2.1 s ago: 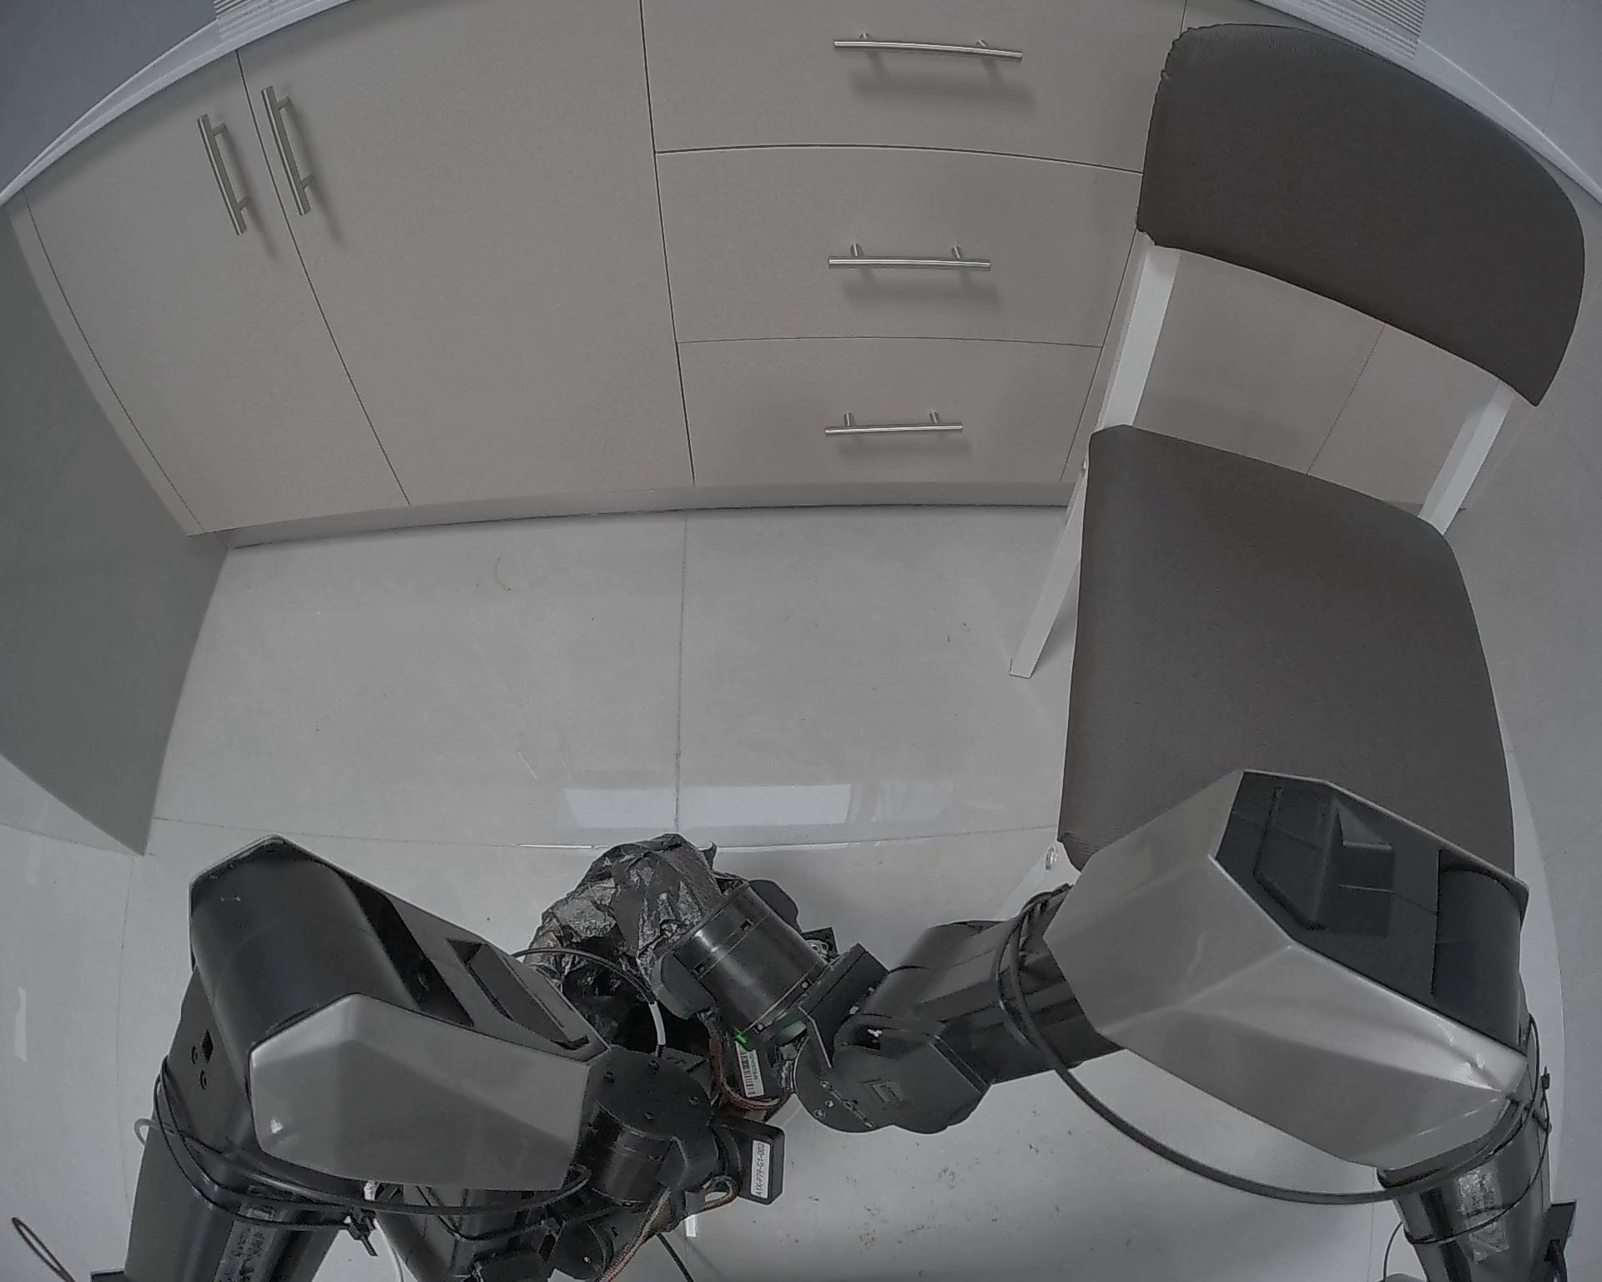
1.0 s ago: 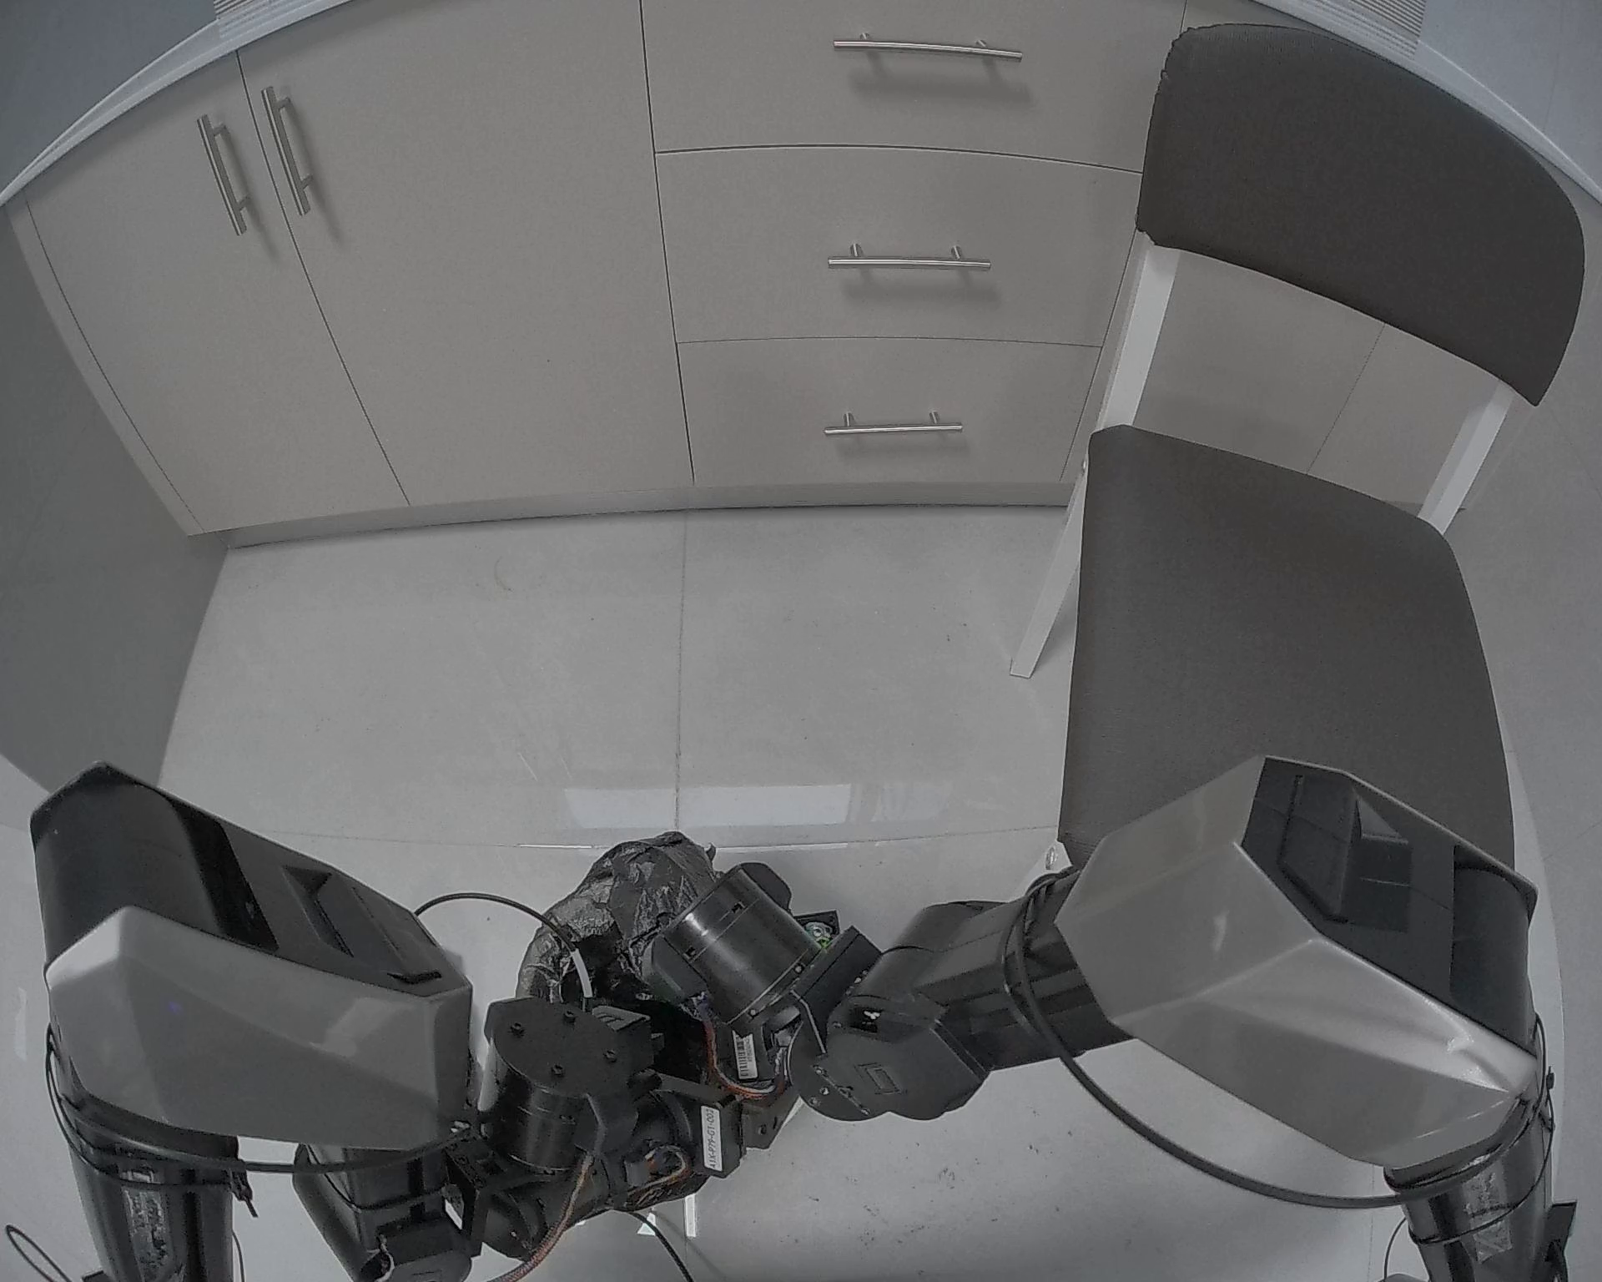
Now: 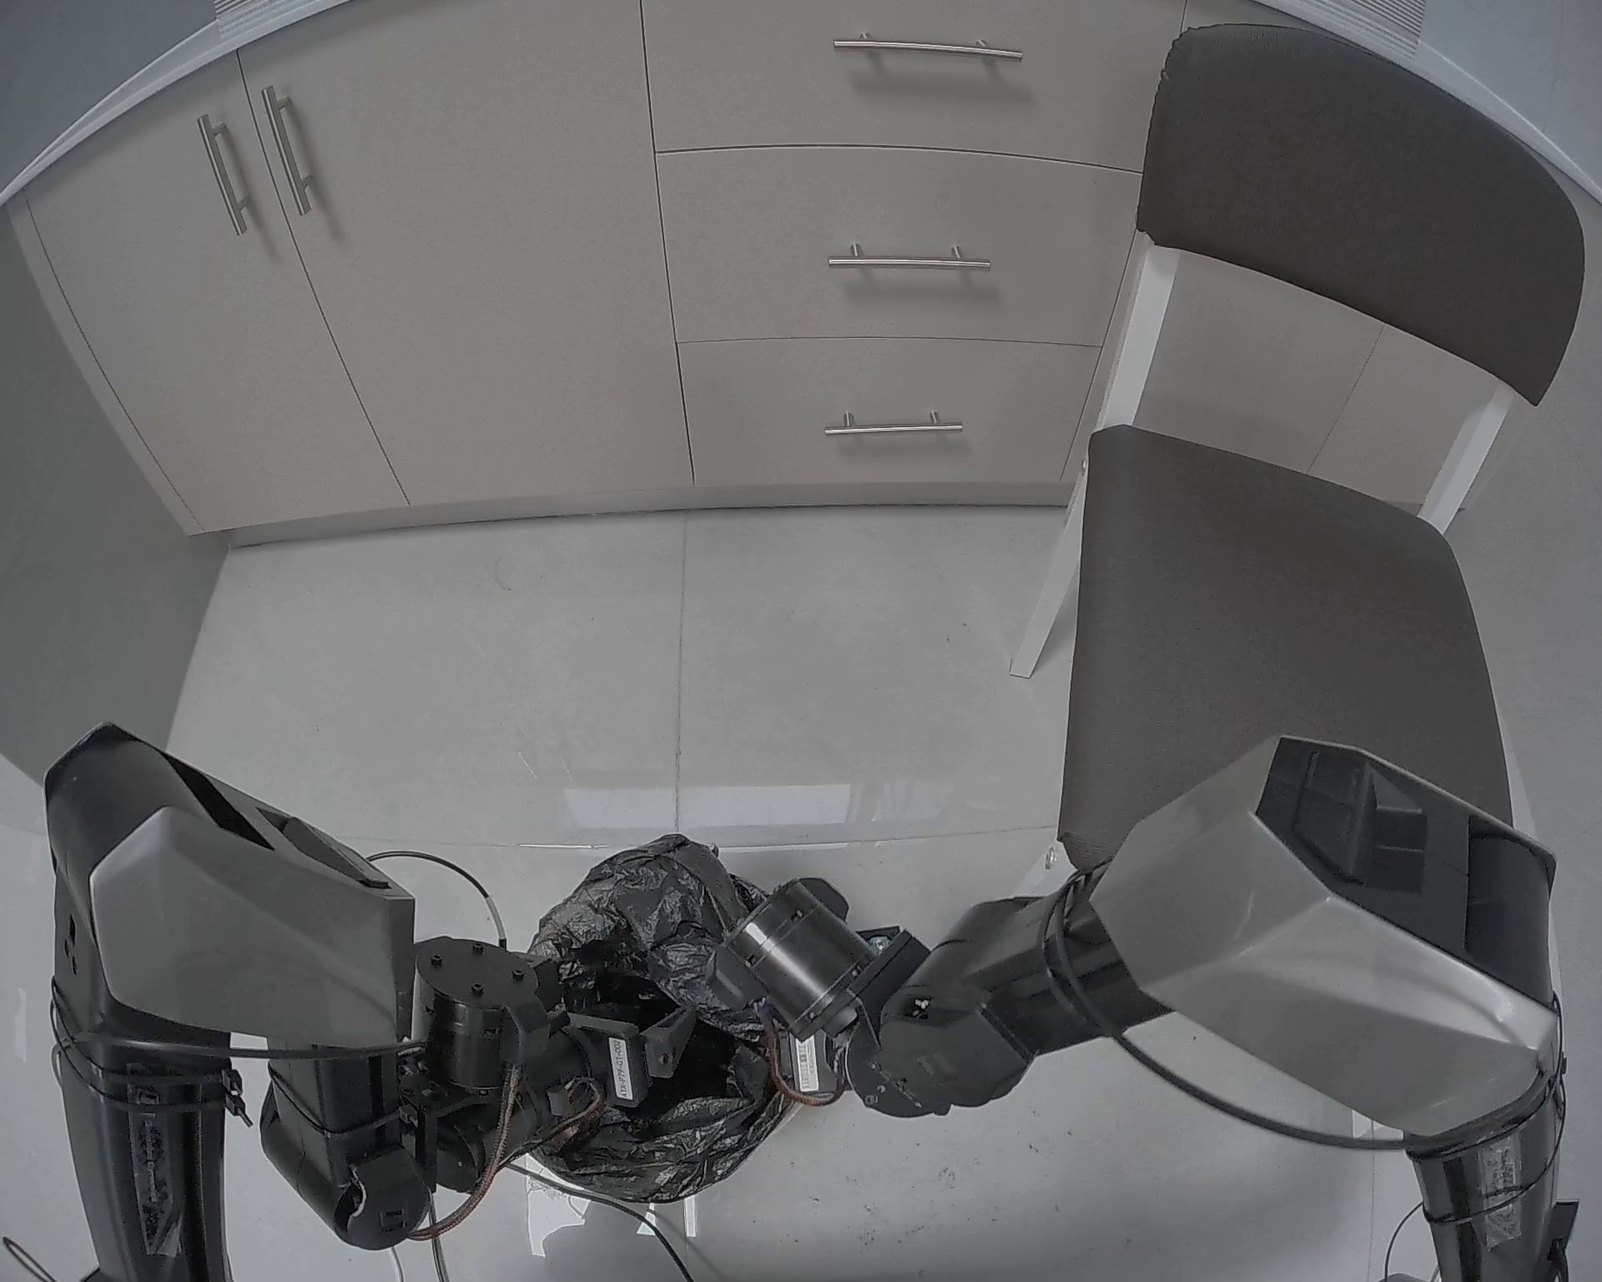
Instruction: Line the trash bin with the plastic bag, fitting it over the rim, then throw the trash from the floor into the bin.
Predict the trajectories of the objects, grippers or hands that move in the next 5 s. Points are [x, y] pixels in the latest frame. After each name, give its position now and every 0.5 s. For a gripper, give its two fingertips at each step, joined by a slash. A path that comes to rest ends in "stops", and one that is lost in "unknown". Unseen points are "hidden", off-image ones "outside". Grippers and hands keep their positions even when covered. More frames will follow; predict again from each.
robot's left gripper: [561, 996]/[684, 1015] [552, 1015]/[674, 1044] stops
robot's right gripper: [800, 1040]/[938, 1022] [847, 988]/[979, 979] [863, 1072]/[994, 1051] [868, 1088]/[997, 1067] [868, 1044]/[994, 1027] [842, 1008]/[980, 990] [760, 978]/[901, 959] [746, 922]/[876, 901] [762, 879]/[889, 862] [809, 831]/[931, 824] [744, 893]/[875, 879]

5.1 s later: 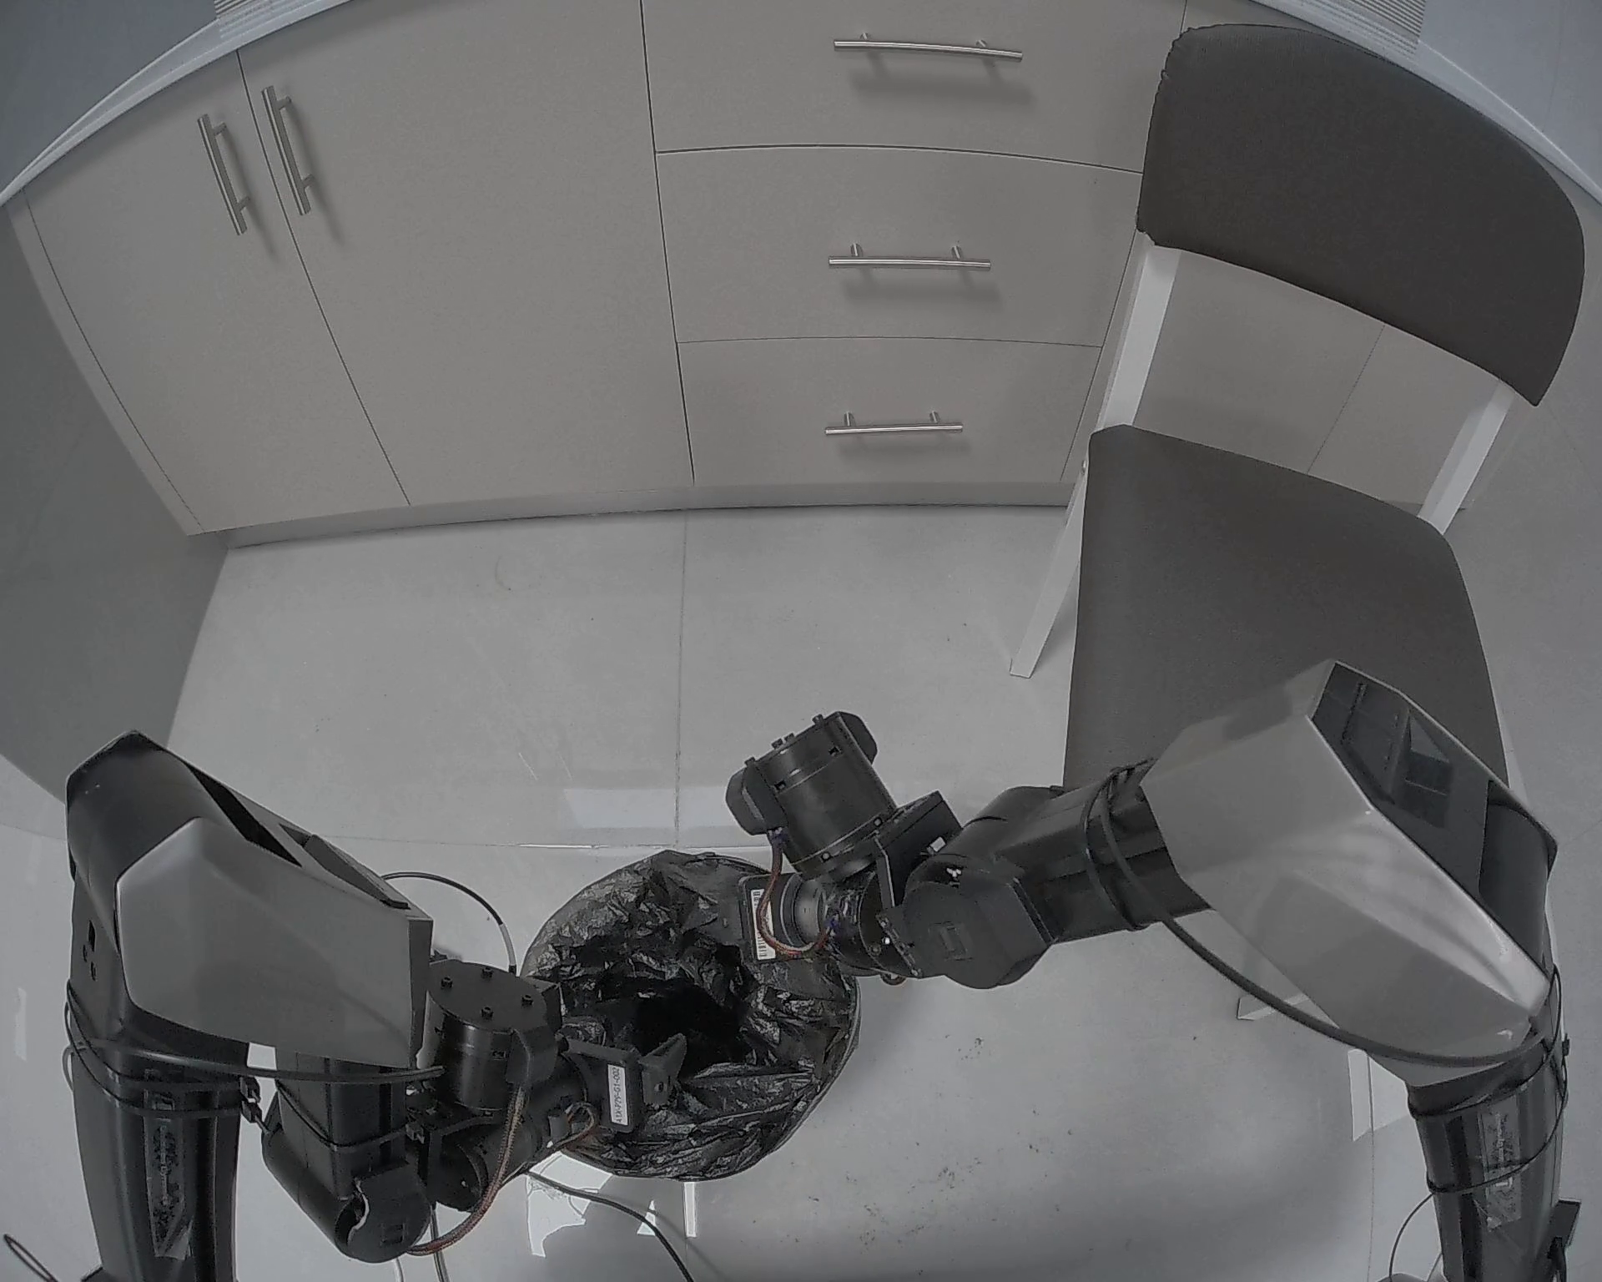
robot's left gripper: [552, 1019]/[676, 1044] [551, 1018]/[675, 1044] [551, 1016]/[675, 1041] [552, 1016]/[675, 1040] [552, 1015]/[676, 1040] [544, 1006]/[668, 1027] [419, 823]/[546, 817] [333, 792]/[452, 783] [341, 801]/[459, 791] stops
robot's right gripper: [730, 908]/[863, 891] [779, 901]/[903, 890] [793, 899]/[915, 888] [801, 905]/[920, 895] [830, 885]/[945, 880] [758, 909]/[893, 901] [660, 1010]/[799, 964] [499, 1132]/[624, 1074] [498, 1150]/[611, 1090] [508, 1229]/[615, 1164] [507, 1276]/[613, 1212]

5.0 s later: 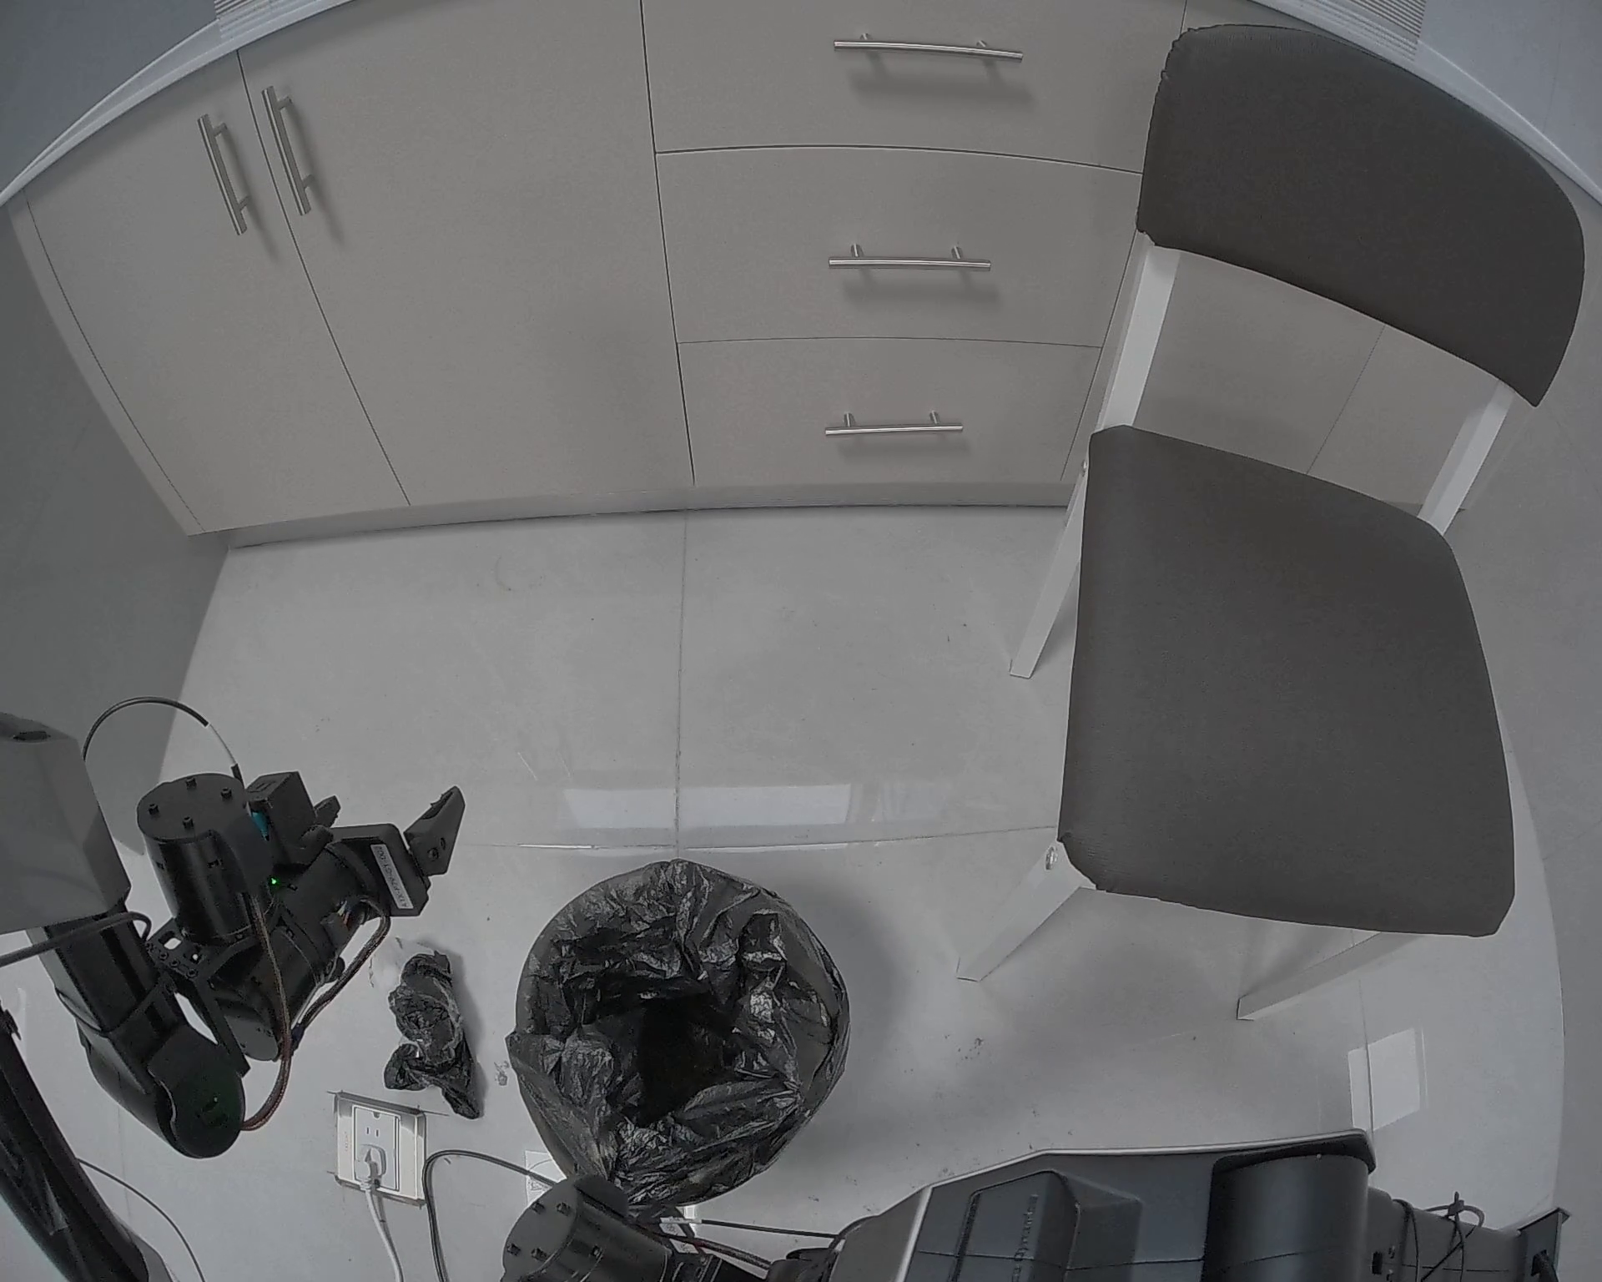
robot's left gripper: [338, 809]/[454, 798] [357, 843]/[472, 837] [414, 900]/[528, 913] [457, 928]/[569, 962] [499, 974]/[607, 1017] [502, 989]/[609, 1031] [491, 991]/[598, 1030] [495, 966]/[604, 990] [465, 921]/[575, 936] [393, 861]/[504, 872] [349, 707]/[449, 698]
robot's right gripper: [507, 1276]/[612, 1212] outside/[616, 1221] [662, 1038]/[802, 1004] [704, 977]/[832, 954] [764, 1025]/[883, 987] [806, 1071]/[921, 1017] [816, 1063]/[932, 1010] [735, 959]/[855, 913] [751, 957]/[867, 917] [640, 1002]/[782, 945] [692, 825]/[843, 798]

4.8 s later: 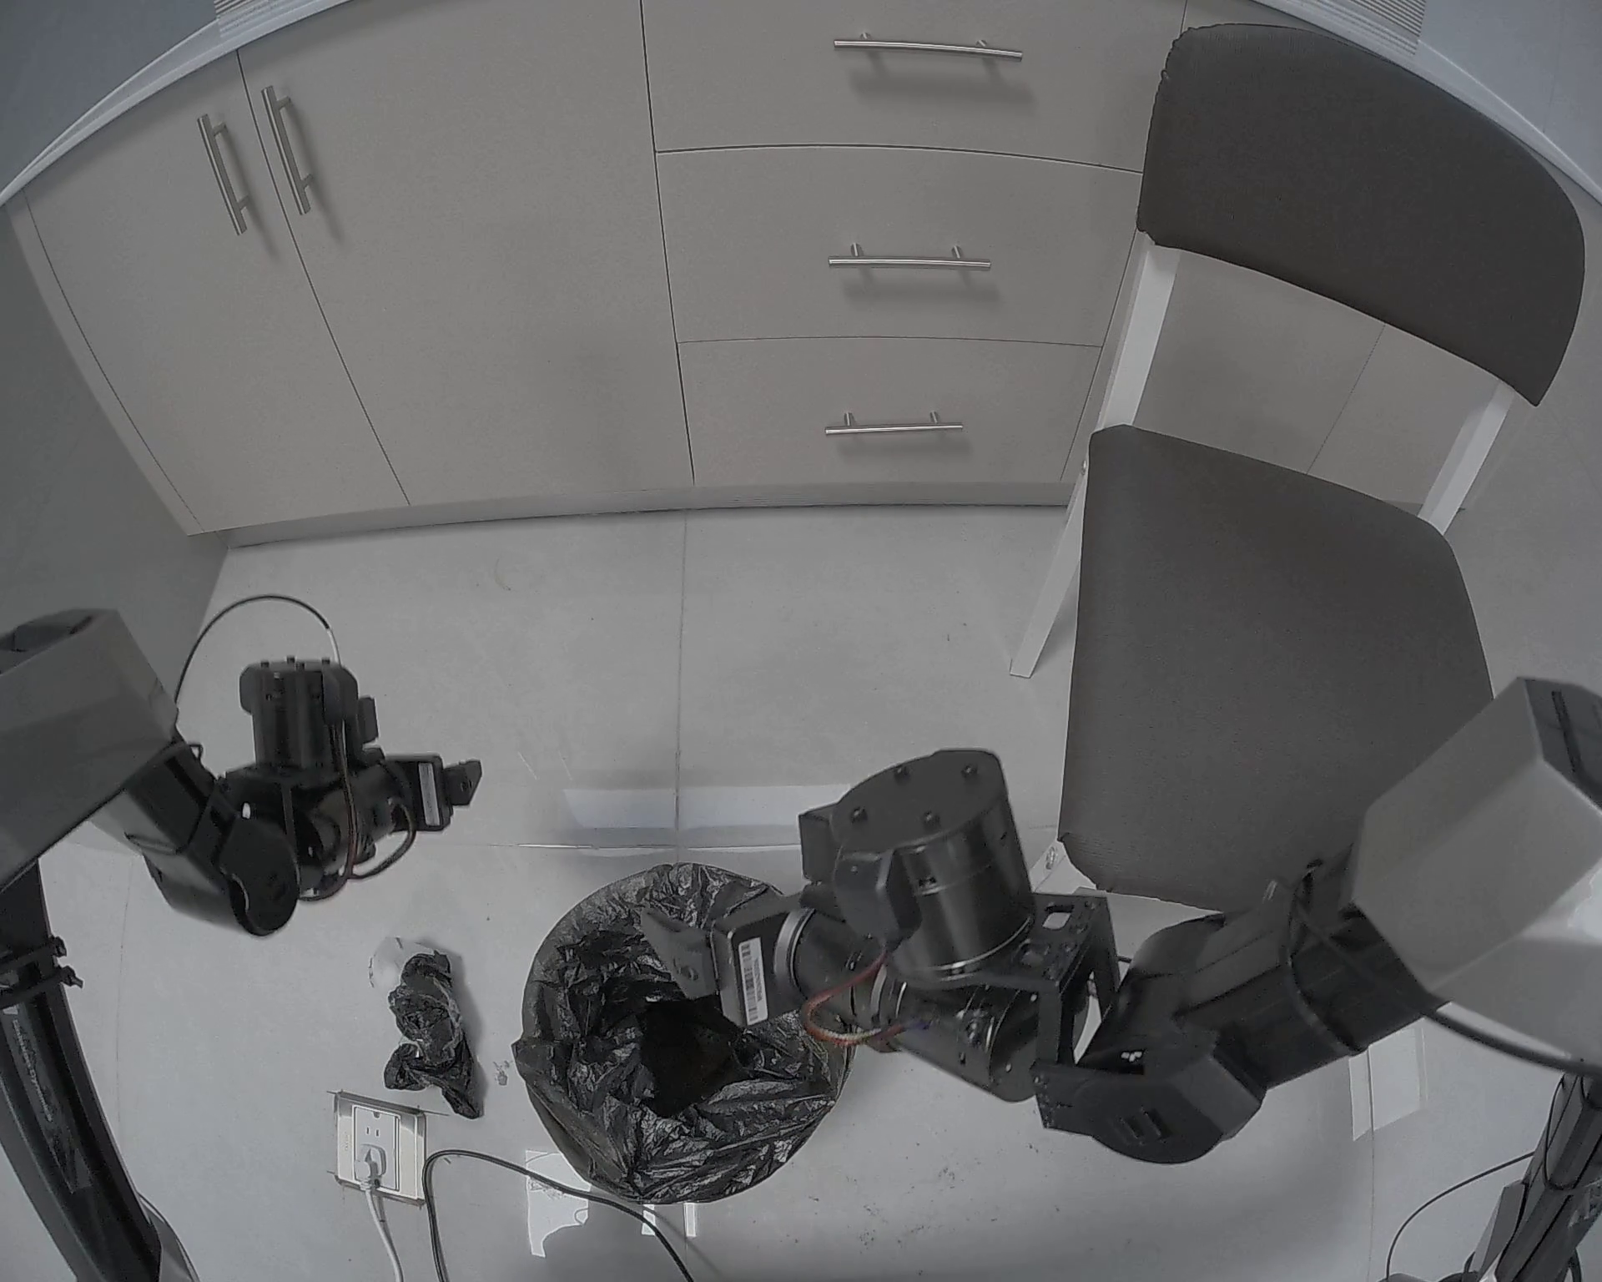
crumpled black and white trash bundle: [428, 1029] [428, 1029] [428, 1029] [428, 1029] [428, 1029] [432, 1032] [431, 1027] [405, 925] [374, 785] [440, 766] [606, 824]
robot's left gripper: [368, 772]/[473, 770] [319, 654]/[410, 637] [321, 826]/[399, 808] [345, 906]/[421, 887] [362, 960]/[438, 944] [368, 982]/[443, 968] [406, 981]/[412, 980] [375, 876]/[382, 873] [350, 673]/[360, 669] [397, 629]/[409, 626] [580, 690]/[592, 689]
robot's right gripper: [651, 911]/[803, 864] [783, 689]/[924, 693] [894, 589]/[1020, 616] [897, 595]/[1021, 622] [900, 600]/[1023, 628] [901, 605]/[1023, 632] [903, 607]/[1024, 634] [940, 549]/[1066, 585] [1088, 469]/[1215, 525] [1197, 469]/[1309, 534] [1198, 499]/[1306, 562]

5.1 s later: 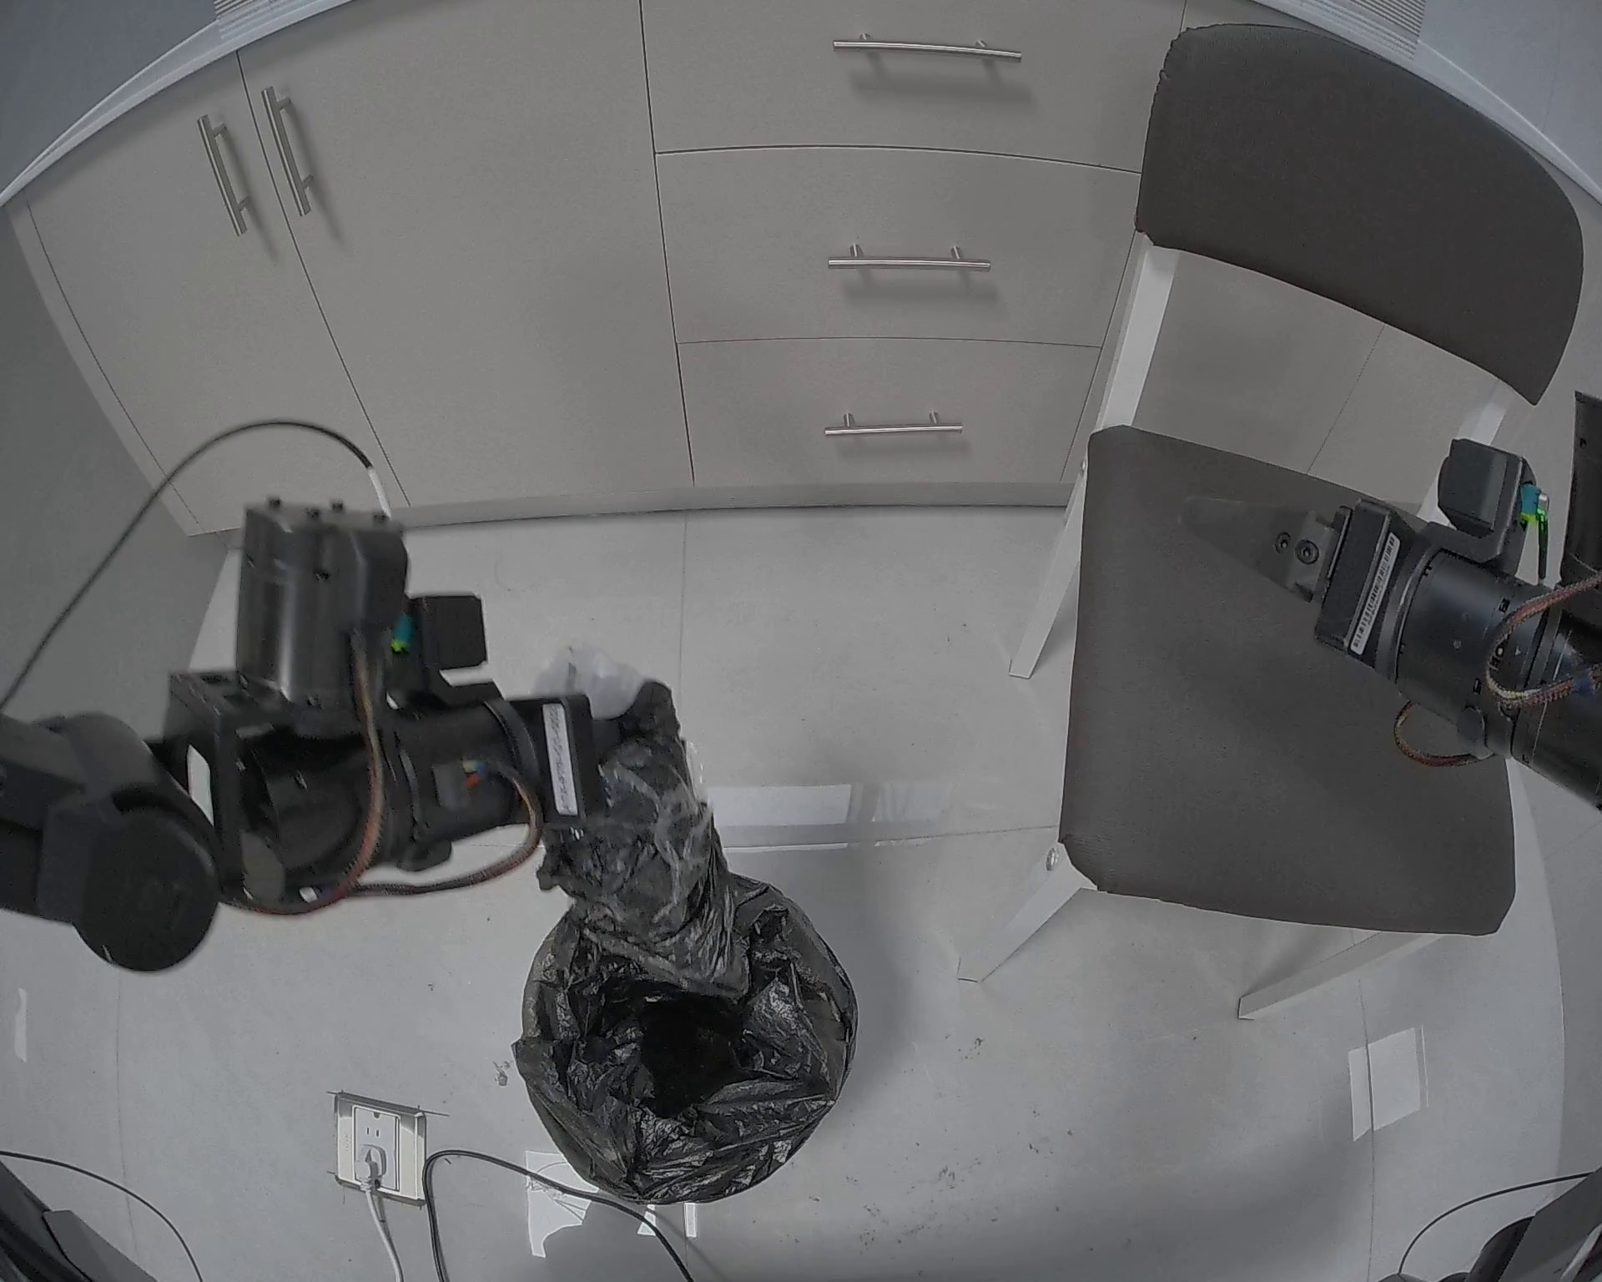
crumpled black and white trash bundle: [641, 836] [648, 961] [660, 975] [672, 988] [681, 999] [682, 999] [684, 1001] [687, 1011] [689, 1021] stops
robot's left gripper: [601, 732]/[613, 732] [625, 886]/[636, 887] [630, 899]/[643, 900] [575, 885]/[709, 895] [591, 887]/[698, 895] [675, 862]/[680, 862] [669, 921]/[674, 922] [690, 942]/[694, 943] [694, 952]/[699, 952] [685, 939]/[690, 939] [683, 940]/[687, 940]
robot's right gripper: [1192, 504]/[1300, 568] [1185, 562]/[1292, 619] [1185, 571]/[1292, 627] [1190, 554]/[1296, 612] [1187, 568]/[1293, 625] [1187, 551]/[1290, 610] [1182, 562]/[1287, 619] [1157, 585]/[1265, 637] [1126, 596]/[1237, 647] [1113, 600]/[1225, 649] [1110, 605]/[1223, 654]

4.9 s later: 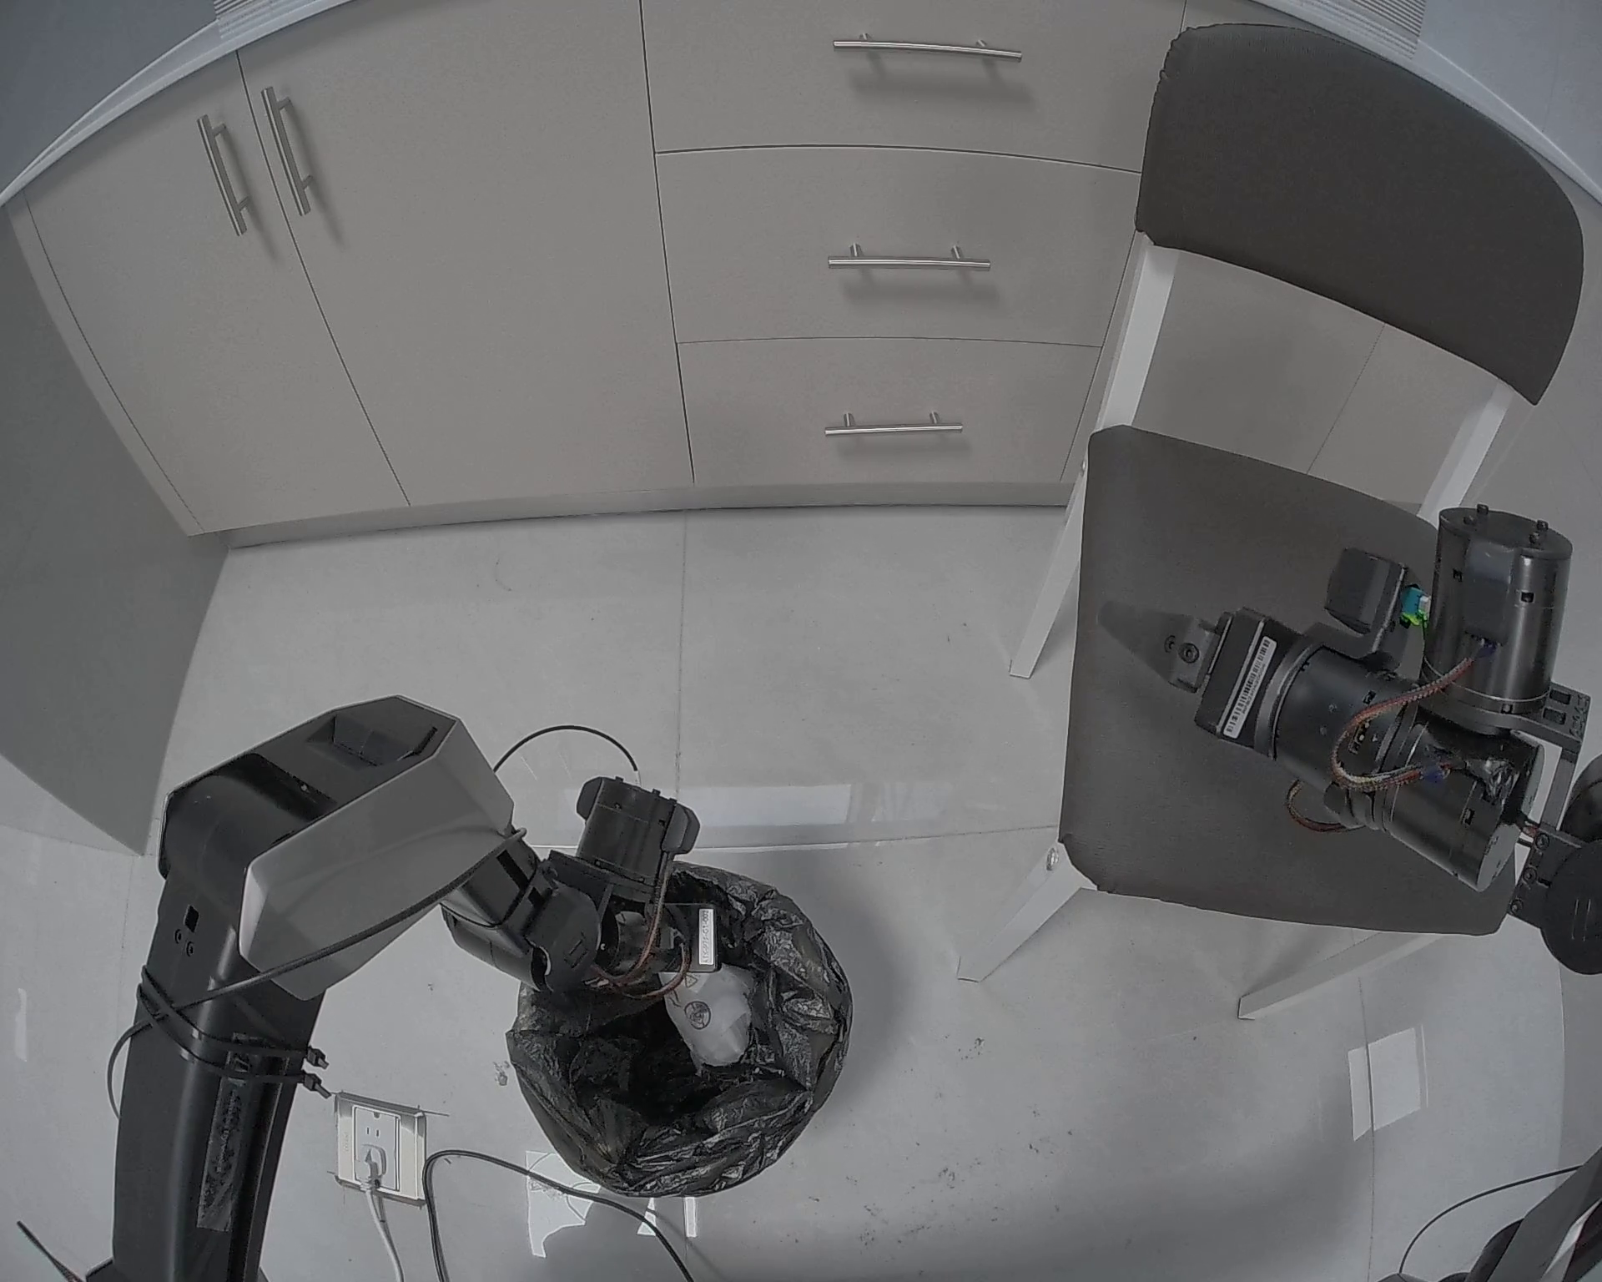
robot's left gripper: [682, 938]/[687, 938] [692, 951]/[697, 952] [687, 980]/[692, 980] [676, 949]/[681, 950] [548, 810]/[555, 811] [255, 878]/[261, 878] [60, 971]/[64, 971] [21, 1077]/[25, 1078] [80, 1089]/[85, 1091] [119, 1102]/[124, 1104] [121, 1103]/[126, 1105]
robot's right gripper: [1110, 604]/[1222, 653] [1112, 602]/[1224, 651] [1119, 593]/[1228, 650] [1178, 588]/[1278, 656] [1369, 599]/[1453, 645] outside outside outside [1595, 1018]/outside [1503, 1083]/[1588, 1015] [1497, 1089]/[1583, 1028]

